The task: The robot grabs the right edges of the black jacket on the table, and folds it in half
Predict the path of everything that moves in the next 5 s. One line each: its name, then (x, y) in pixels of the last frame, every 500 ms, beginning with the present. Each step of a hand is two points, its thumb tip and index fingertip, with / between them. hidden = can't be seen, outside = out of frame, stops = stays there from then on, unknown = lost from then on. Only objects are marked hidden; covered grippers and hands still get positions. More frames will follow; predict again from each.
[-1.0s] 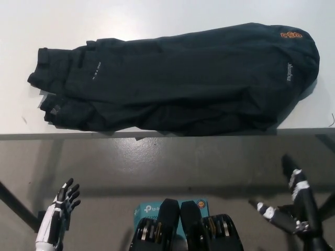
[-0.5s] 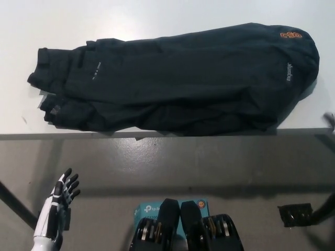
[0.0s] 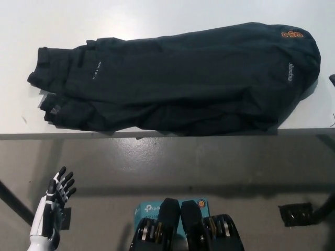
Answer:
black jacket: (181, 82) (181, 82) (181, 82) (181, 82) (181, 82) (181, 82) (181, 82) (181, 81) (176, 81) (171, 81) (177, 79)
left robot hand: (53, 180)/(64, 167) (53, 180)/(64, 167) (53, 179)/(64, 166) (53, 178)/(64, 164) (52, 172)/(63, 157) (51, 180)/(63, 166) (50, 180)/(62, 165) (50, 179)/(62, 165) (51, 176)/(63, 161) (51, 171)/(63, 156) (51, 166)/(63, 150)
right robot hand: (330, 77)/(334, 65) (324, 69)/(334, 61) (320, 70)/(334, 65) (303, 77)/(334, 67) (295, 79)/(334, 68) (300, 78)/(334, 69) (299, 85)/(325, 80) (300, 76)/(317, 76) (288, 59)/(301, 63) (272, 54)/(288, 57) (284, 49)/(298, 49)

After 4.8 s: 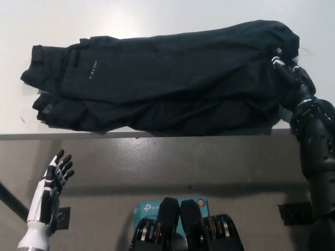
black jacket: (171, 81) (185, 76) (204, 69) (180, 69) (160, 68) (152, 72) stops
left robot hand: (51, 166)/(63, 150) (51, 165)/(63, 149) (52, 163)/(63, 147) (52, 162)/(64, 146) (55, 162)/(67, 145) (59, 162)/(70, 146) (62, 163)/(72, 147) (65, 163)/(74, 148) (67, 168)/(75, 154) (68, 187)/(76, 176) (70, 185)/(78, 174)
right robot hand: (272, 53)/(286, 55) (302, 41)/(316, 40) outside outside (114, 39)/(109, 13) (109, 73)/(103, 42) (113, 102)/(104, 60) (104, 69)/(98, 30) (108, 20)/(115, 0) (214, 60)/(206, 0) outside

